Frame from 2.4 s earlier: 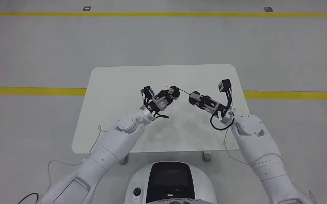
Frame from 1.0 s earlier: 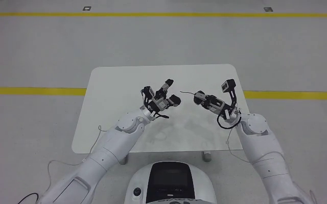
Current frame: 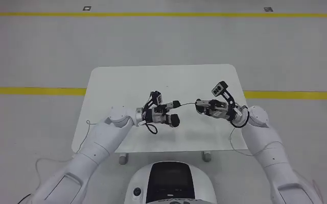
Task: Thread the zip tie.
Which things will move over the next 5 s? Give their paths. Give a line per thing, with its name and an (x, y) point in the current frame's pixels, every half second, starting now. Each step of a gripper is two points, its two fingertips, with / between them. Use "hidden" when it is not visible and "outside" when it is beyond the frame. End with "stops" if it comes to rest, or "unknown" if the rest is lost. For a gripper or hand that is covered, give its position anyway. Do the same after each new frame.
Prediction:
black zip tie: (188, 104) (183, 108) (179, 110) (178, 111) (179, 112) (178, 113) stops
robot's left gripper: (179, 122)/(178, 103) (179, 124)/(178, 106) (182, 124)/(182, 107) (183, 124)/(183, 106) (183, 124)/(182, 106) (182, 124)/(182, 105) (182, 124)/(182, 106) (184, 121)/(184, 108) (184, 118)/(185, 111) (184, 116)/(184, 112) (185, 116)/(185, 114)
robot's right gripper: (195, 103)/(195, 103) (191, 107)/(191, 107) (186, 109)/(186, 109) (185, 110)/(185, 110) (186, 110)/(186, 111) (185, 111)/(185, 111) (186, 112)/(185, 112) (187, 110)/(186, 111) (187, 113)/(186, 113) (186, 115)/(186, 115) (185, 115)/(185, 115)

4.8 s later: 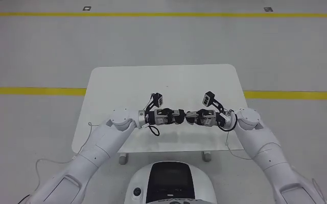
robot's left gripper: (184, 116)/(185, 113) (185, 116)/(185, 114) (185, 116)/(185, 115) (185, 116)/(185, 115) (184, 113)/(184, 113) (183, 107)/(183, 107) stops
robot's right gripper: (185, 115)/(184, 116) (185, 115)/(185, 115) (185, 115)/(185, 115) (184, 115)/(184, 116) (197, 99)/(189, 116) (200, 96)/(190, 117) (200, 96)/(190, 117) (208, 96)/(202, 115) (216, 103)/(219, 120) (231, 100)/(238, 116) (230, 107)/(245, 121)

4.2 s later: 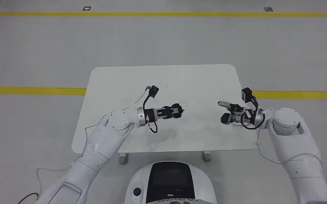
robot's right gripper: (218, 102)/(221, 119) (230, 109)/(245, 123) (232, 107)/(252, 120) (230, 114)/(255, 123) (234, 123)/(259, 118) (234, 125)/(258, 117) (236, 129)/(259, 114) (231, 127)/(253, 112) (233, 123)/(254, 111) (240, 119)/(243, 117) (242, 119)/(242, 119)

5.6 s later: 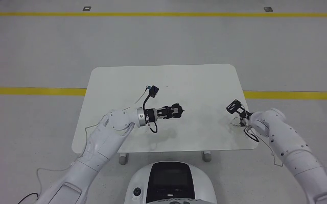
robot's right gripper: (241, 119)/(241, 119) (241, 118)/(241, 118) (238, 117)/(238, 117) (237, 117)/(237, 117) (237, 117)/(237, 117) (238, 117)/(238, 117) (235, 119)/(239, 115) (233, 120)/(239, 114) (236, 117)/(236, 117) (239, 115)/(239, 115) (240, 114)/(240, 114)

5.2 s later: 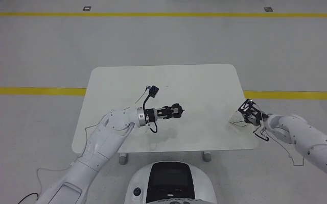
black zip tie: (242, 114) (241, 109) (240, 104) (238, 104) (229, 105) (216, 106) (201, 107) (194, 107) (192, 107) stops
robot's right gripper: (240, 113)/(241, 113) (241, 110)/(241, 110) (239, 102)/(239, 102) (238, 102)/(238, 101) (232, 102)/(233, 102) (226, 103)/(226, 103) (206, 106)/(207, 106) (194, 100)/(195, 99) (193, 100)/(193, 100) (191, 105)/(191, 104) (193, 103)/(193, 103)

